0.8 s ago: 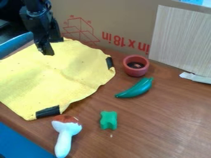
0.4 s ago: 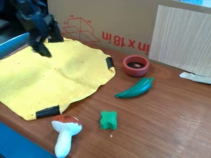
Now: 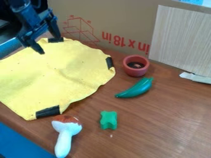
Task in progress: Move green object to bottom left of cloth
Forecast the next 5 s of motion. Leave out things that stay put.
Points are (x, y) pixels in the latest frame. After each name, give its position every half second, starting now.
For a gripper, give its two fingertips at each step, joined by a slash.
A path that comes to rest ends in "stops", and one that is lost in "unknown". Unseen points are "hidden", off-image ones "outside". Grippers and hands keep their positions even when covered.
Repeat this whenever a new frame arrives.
green star-shaped block: (108, 120) (108, 120) (108, 120) (108, 120) (108, 120) (105, 120) (95, 105) (73, 80) (49, 62) (32, 62) (21, 63)
black robot gripper: (43, 54)/(59, 38) (57, 74)/(78, 62) (72, 94)/(96, 86) (84, 112)/(112, 107) (87, 120)/(116, 115) (92, 124)/(114, 119) (83, 108)/(102, 102) (63, 85)/(80, 76) (41, 69)/(55, 58) (24, 68)/(38, 58) (13, 68)/(27, 58)

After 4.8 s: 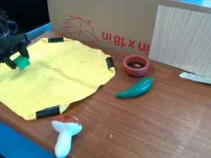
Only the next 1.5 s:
green star-shaped block: (22, 62) (19, 65) (17, 67) (15, 69)
black robot gripper: (14, 69)/(27, 59) (11, 66)/(27, 56) (8, 64)/(26, 53) (5, 62)/(25, 50)

